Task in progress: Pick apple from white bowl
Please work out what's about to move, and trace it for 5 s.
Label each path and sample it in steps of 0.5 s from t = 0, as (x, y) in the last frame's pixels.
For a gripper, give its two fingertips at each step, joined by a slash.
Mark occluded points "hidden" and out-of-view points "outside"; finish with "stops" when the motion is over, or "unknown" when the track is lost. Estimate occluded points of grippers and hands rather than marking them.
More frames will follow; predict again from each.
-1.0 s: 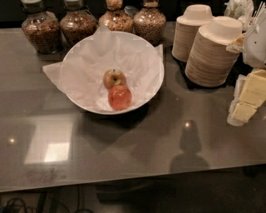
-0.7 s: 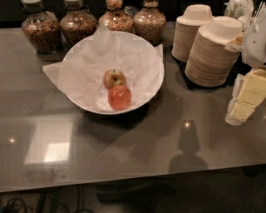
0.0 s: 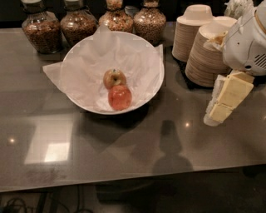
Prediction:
robot gripper: (209, 121)/(206, 46) (201, 121)/(201, 47) (183, 116)/(188, 47) (173, 112)/(178, 46) (174, 112)/(180, 46) (158, 106)/(166, 46) (145, 99)/(153, 50) (138, 95)/(144, 53) (130, 91)/(133, 60) (127, 92)/(129, 65) (124, 98)/(126, 72)

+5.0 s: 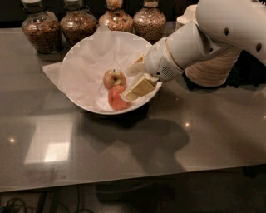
red apple: (120, 98) (120, 98) (120, 98) (119, 98) (119, 97) (118, 97) (119, 97) (119, 97) (119, 97) (119, 95) (120, 89)
robot gripper: (124, 98)/(126, 72) (121, 103)/(122, 77) (118, 105)/(118, 79) (118, 106)/(118, 82) (118, 108)/(118, 84) (117, 108)/(118, 87) (117, 108)/(118, 88) (117, 108)/(118, 88) (117, 108)/(118, 87) (117, 106)/(118, 85) (118, 102)/(119, 77)

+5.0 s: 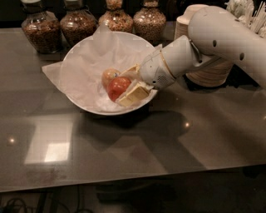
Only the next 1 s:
red apple: (120, 89) (120, 84) (117, 79)
robot gripper: (118, 102)/(119, 77) (118, 97)/(119, 69) (117, 94)/(117, 62)

